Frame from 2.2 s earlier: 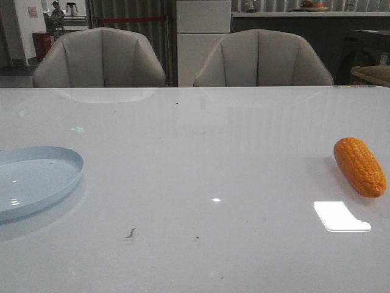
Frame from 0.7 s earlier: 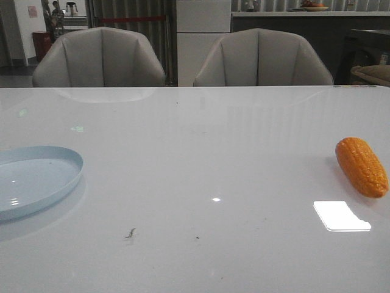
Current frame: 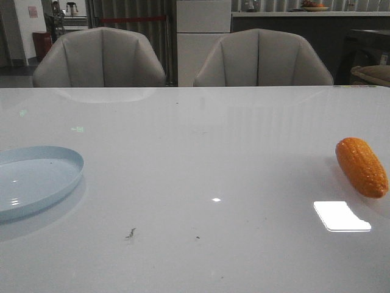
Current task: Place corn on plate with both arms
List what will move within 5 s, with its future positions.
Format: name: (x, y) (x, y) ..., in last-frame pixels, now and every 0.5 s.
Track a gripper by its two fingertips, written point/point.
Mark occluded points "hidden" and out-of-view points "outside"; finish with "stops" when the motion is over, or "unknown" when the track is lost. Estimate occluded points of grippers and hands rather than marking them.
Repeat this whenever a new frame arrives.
light blue plate: (17, 183) (17, 183) (17, 183) (17, 183) (17, 183) (18, 183) (27, 160) (99, 118) (168, 150) (181, 170) (182, 177)
robot's left gripper: outside outside outside outside outside outside outside (41, 108)/(49, 105) (122, 142)/(129, 140) (123, 176)/(140, 171) (102, 108)/(122, 106)

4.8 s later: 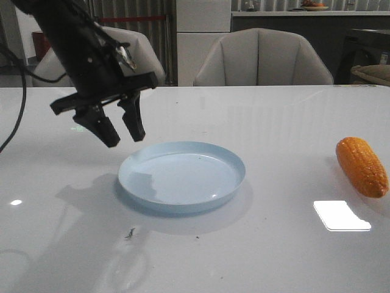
orange corn cob: (362, 167) (362, 167) (362, 167) (362, 167) (362, 167) (358, 154) (348, 120) (231, 100) (193, 168) stops
robot's left gripper: (120, 148)/(141, 142) (71, 22)/(93, 22) outside outside stops
robot's right gripper: outside outside outside outside (363, 96)/outside (348, 150)/(389, 152) (339, 107)/(370, 107) (219, 72)/(246, 71) (173, 136)/(201, 131) (168, 110)/(204, 106) outside

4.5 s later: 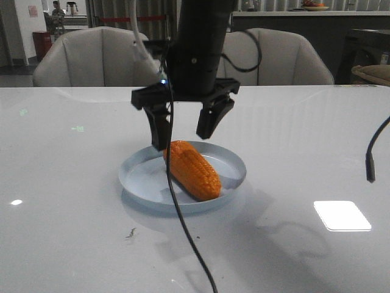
robot's right gripper: (168, 110)/(204, 106) outside outside outside outside outside outside outside outside outside outside

